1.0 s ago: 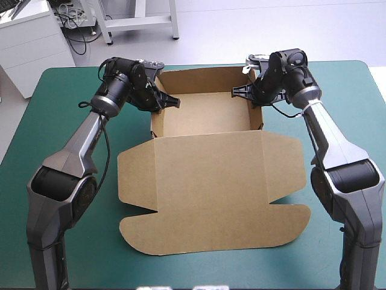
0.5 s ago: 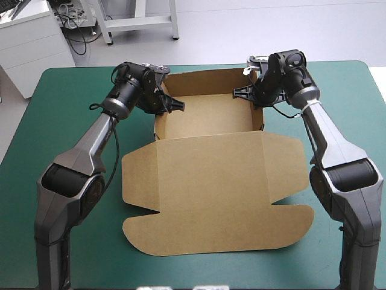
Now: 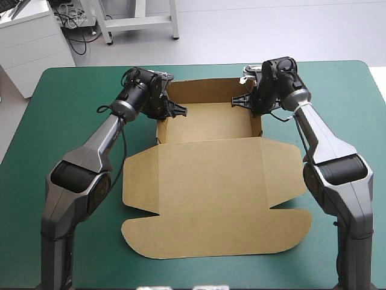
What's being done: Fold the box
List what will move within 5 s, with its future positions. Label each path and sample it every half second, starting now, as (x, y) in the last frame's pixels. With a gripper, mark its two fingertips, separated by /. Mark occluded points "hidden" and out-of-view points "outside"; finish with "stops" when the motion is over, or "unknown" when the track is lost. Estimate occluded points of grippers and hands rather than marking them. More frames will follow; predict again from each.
brown cardboard box: (213, 171) (214, 171) (214, 171) (214, 171) (214, 171) (214, 171) (215, 171) (231, 167) (278, 155) (316, 164) (328, 166)
left gripper: (160, 120)/(165, 120) (159, 113)/(165, 115) (157, 107)/(164, 110) (152, 105)/(161, 113) (131, 135)/(139, 150) (99, 192)/(108, 202) (81, 221)/(96, 226) (77, 224)/(94, 228) stops
right gripper: (253, 117)/(258, 115) (251, 111)/(257, 110) (249, 105)/(255, 104) (254, 94)/(261, 93) (261, 87)/(269, 86) (250, 108)/(263, 105) (245, 124)/(259, 122) (267, 122)/(273, 121) (322, 114)/(326, 113) (374, 135)/(376, 135) (377, 134)/(385, 136)

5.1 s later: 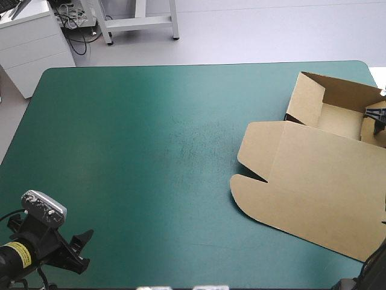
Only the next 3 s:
left gripper: (77, 225)/(93, 230) (62, 216)/(85, 224) (60, 206)/(85, 215) (58, 197)/(84, 207) (62, 192)/(89, 203) (72, 210)/(94, 221) (75, 214)/(97, 225)
right gripper: (375, 134)/(385, 135) (370, 102)/(385, 104) (344, 134)/(357, 120) (318, 167)/(328, 138) (296, 213)/(303, 173) (296, 259)/(304, 217) (296, 264)/(304, 223)

